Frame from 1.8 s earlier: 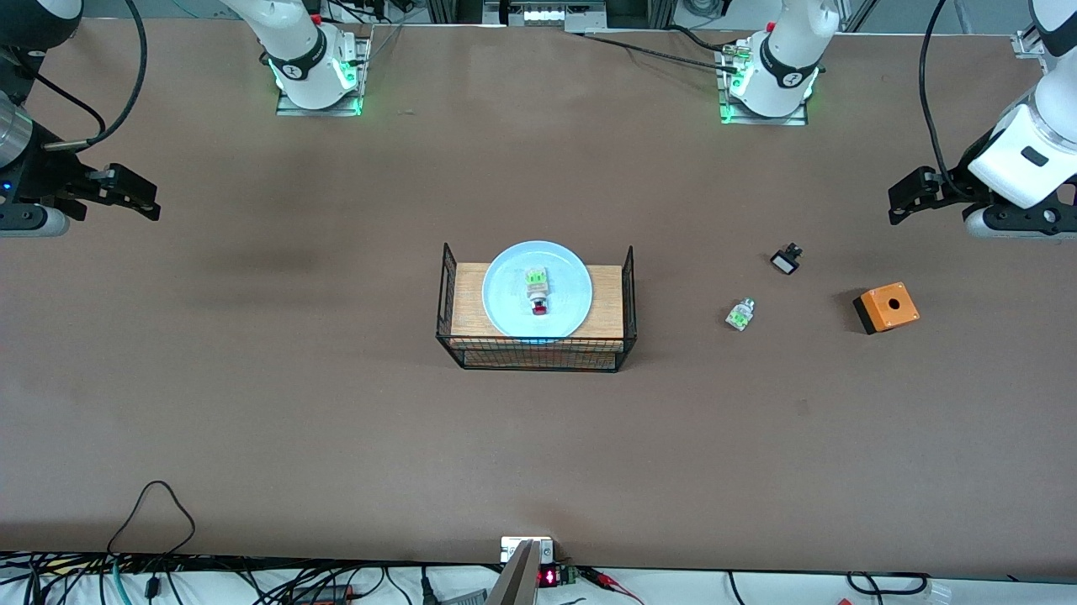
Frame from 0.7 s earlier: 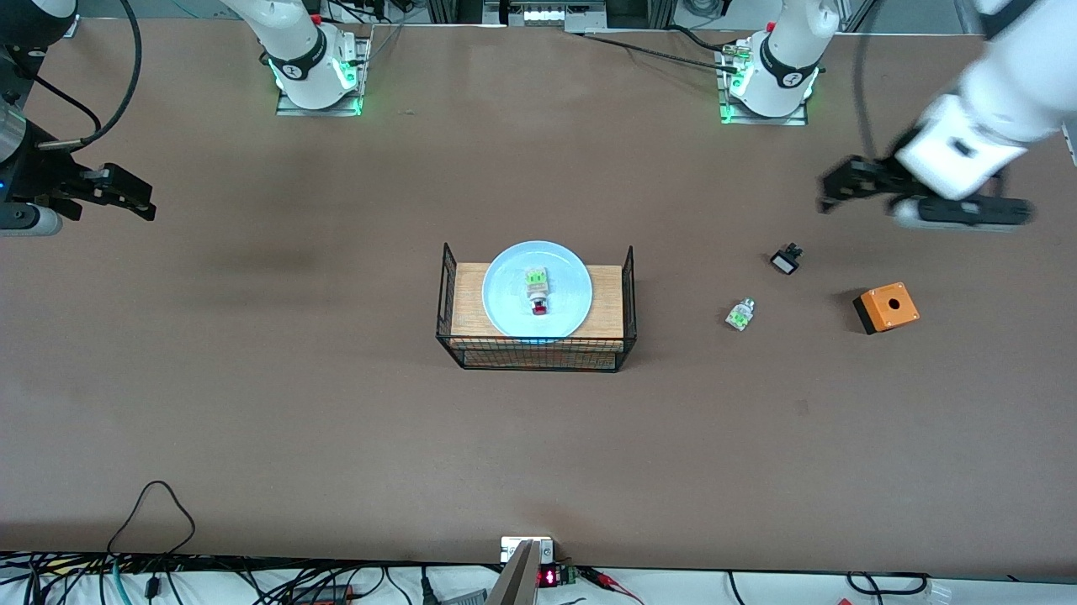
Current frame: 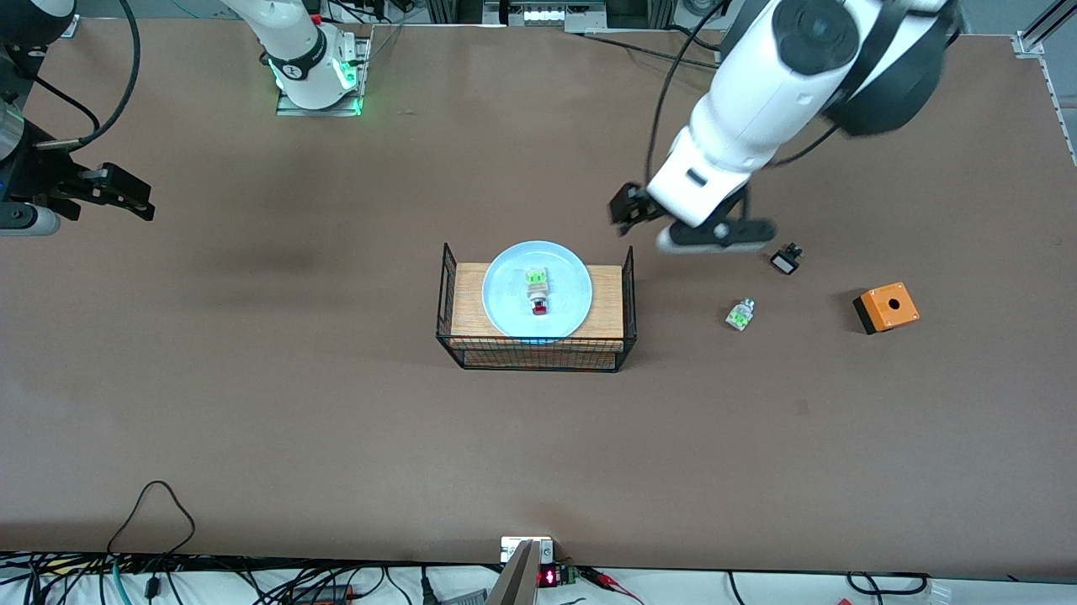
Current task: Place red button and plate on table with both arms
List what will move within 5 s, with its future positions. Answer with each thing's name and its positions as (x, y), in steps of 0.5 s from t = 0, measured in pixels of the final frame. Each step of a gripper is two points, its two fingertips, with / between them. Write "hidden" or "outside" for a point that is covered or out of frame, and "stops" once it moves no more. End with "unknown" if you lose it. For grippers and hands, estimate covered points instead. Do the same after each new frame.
red push button with green-white body: (537, 291) (537, 291) (537, 291) (537, 291) (537, 291) (538, 289) (580, 268) hidden hidden (839, 317) (815, 330)
robot's left gripper: (620, 229)/(679, 227) (570, 270)/(624, 278) (531, 274)/(584, 273) (510, 282)/(561, 274) (509, 291)/(558, 284) (520, 292)/(542, 289) (553, 273)/(577, 267) (652, 254)/(679, 248) (779, 279)/(807, 276) (827, 313)/(851, 314) (799, 333)/(820, 334)
robot's right gripper: (80, 214)/(148, 215) (78, 214)/(146, 215) (76, 214)/(144, 215) (76, 214)/(144, 215) (76, 214)/(144, 216) (78, 216)/(146, 217) (81, 219)/(147, 221) (129, 215)/(185, 224) (285, 213)/(336, 234) (391, 221)/(434, 252) (449, 242)/(481, 281)

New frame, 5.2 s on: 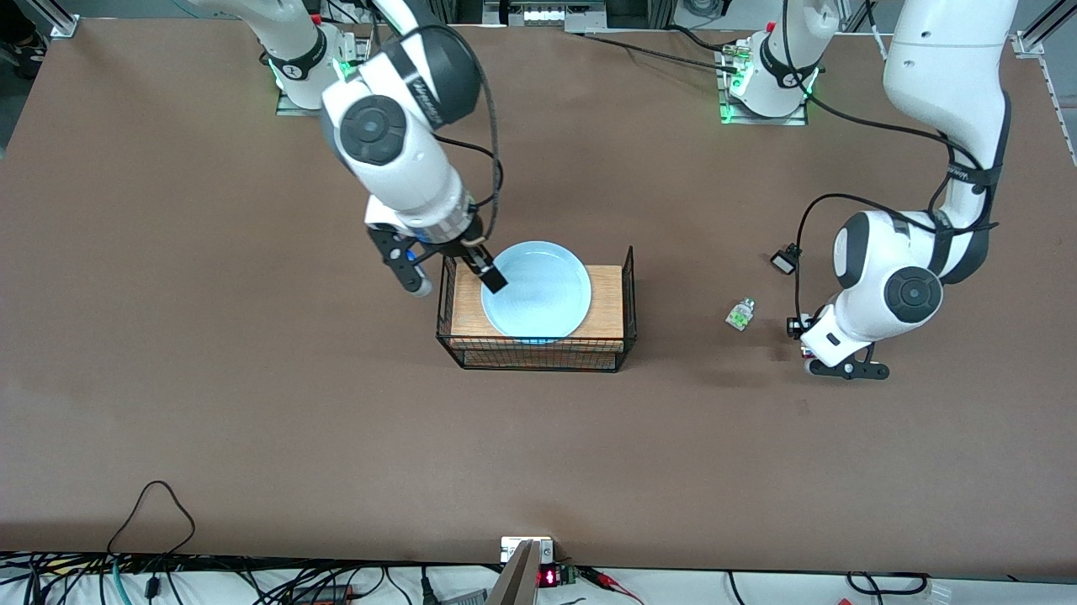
light blue plate: (537, 292) (537, 292) (537, 292) (537, 292) (538, 294) (549, 296) (550, 296) (493, 311) (389, 309) (301, 299) (273, 295)
robot's left gripper: (796, 335)/(816, 337) (795, 335)/(816, 336) (790, 332)/(835, 334) (823, 295)/(875, 298) (875, 230)/(934, 233) (896, 189)/(962, 192) (901, 185)/(968, 188) (906, 169)/(974, 173) (904, 156)/(973, 160) (903, 161)/(971, 164) (901, 166)/(970, 170)
robot's right gripper: (468, 245)/(497, 285) (487, 246)/(514, 286) (494, 243)/(521, 283) (498, 252)/(517, 280) (500, 256)/(515, 278) (510, 265)/(512, 268) (514, 260)/(515, 261) (454, 267)/(455, 268) (348, 288)/(349, 289) (226, 280)/(228, 281) (222, 292)/(224, 293)

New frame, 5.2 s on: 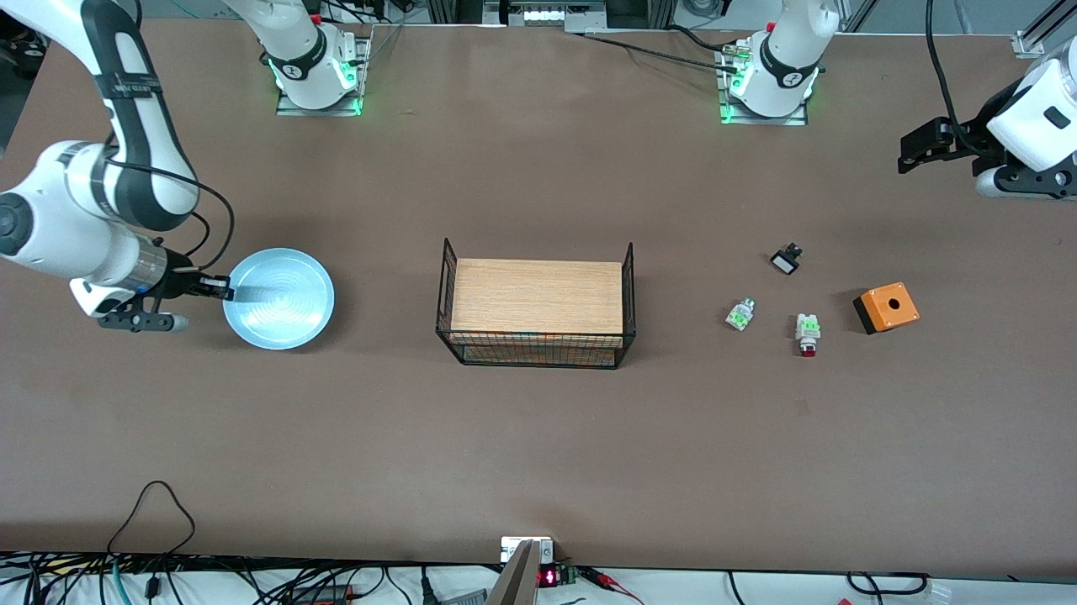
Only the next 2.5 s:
light blue plate: (278, 297) (293, 294) stops
robot's right gripper: (227, 295)/(229, 295) (242, 286)/(247, 286) (201, 278)/(235, 280) (146, 268)/(202, 272) (78, 248)/(140, 256) (55, 225)/(119, 230)

